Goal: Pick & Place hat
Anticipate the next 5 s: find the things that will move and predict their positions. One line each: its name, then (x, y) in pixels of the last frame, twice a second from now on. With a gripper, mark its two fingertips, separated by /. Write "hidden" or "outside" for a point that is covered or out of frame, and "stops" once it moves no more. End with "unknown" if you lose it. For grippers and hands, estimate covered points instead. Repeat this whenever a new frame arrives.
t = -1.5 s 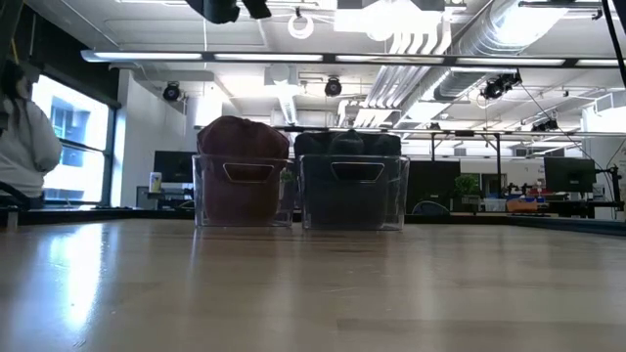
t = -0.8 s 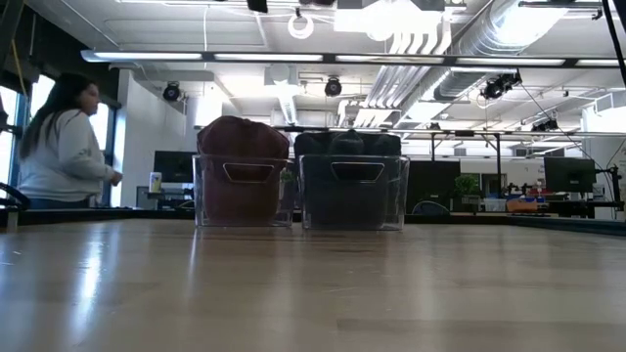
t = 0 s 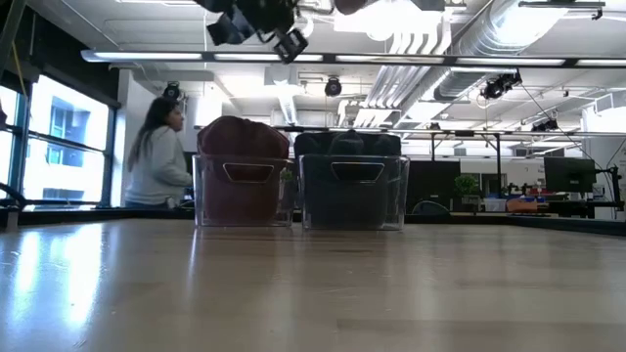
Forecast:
maroon baseball cap: (354, 2) hidden hidden hidden hidden hidden (406, 6) (390, 4) (370, 3) (362, 2) (362, 2)
robot's left gripper: outside outside outside outside outside (386, 0)/outside (385, 2)/(385, 1) outside outside stops

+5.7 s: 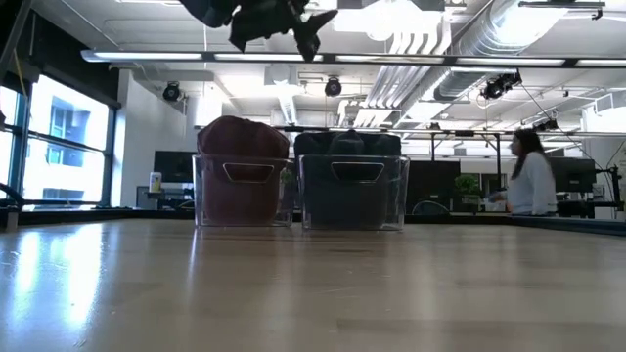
robot's left gripper: (338, 5)/outside outside outside outside outside outside outside outside outside outside outside

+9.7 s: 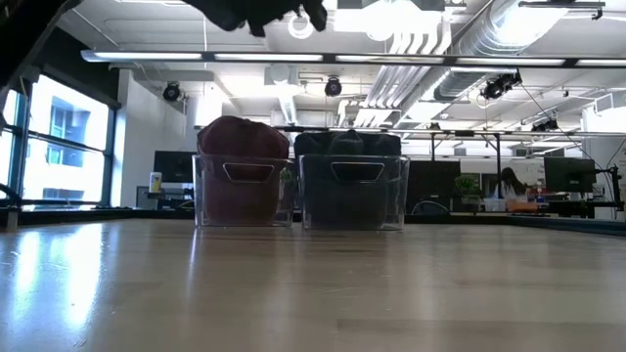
maroon baseball cap: hidden hidden hidden hidden hidden (356, 4) (347, 10) (338, 13) (340, 8) stops
robot's right gripper: outside outside outside outside outside outside (377, 8)/(377, 9) (376, 17)/(376, 18) outside outside outside

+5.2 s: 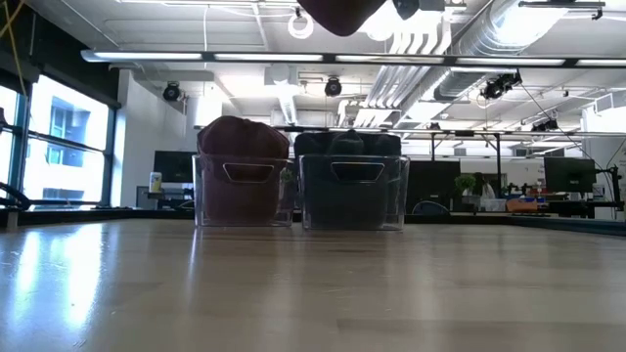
maroon baseball cap: (340, 7) (334, 8) (264, 32) (257, 81) (249, 129) (248, 144) (247, 150) stops
robot's left gripper: outside outside outside (258, 41)/(258, 41) (260, 92)/(260, 92) (253, 99)/(253, 98) (249, 100)/(251, 97) (232, 75)/(232, 63) (215, 120)/(216, 119) (196, 111)/(194, 99) (213, 180)/(213, 180)
robot's right gripper: outside outside outside/(383, 12) stops

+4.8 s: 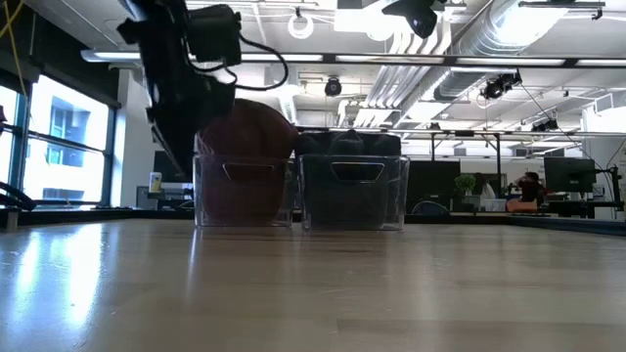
clear plastic bin with maroon caps: (245, 190) (235, 189) (227, 190) stops
robot's left gripper: (189, 171)/(190, 170) (207, 180)/(207, 180) (173, 185)/(173, 185) (238, 132)/(238, 132) (282, 59)/(282, 59) (302, 5)/(302, 4) (302, 4)/(302, 4) outside (216, 36)/(216, 36) (170, 70)/(170, 70) (170, 107)/(170, 107)
robot's right gripper: outside/(384, 12) outside/(384, 14) outside/(385, 17) outside/(378, 18) outside outside (518, 35)/(518, 35) (510, 75)/(510, 75) (507, 80)/(506, 81) stops

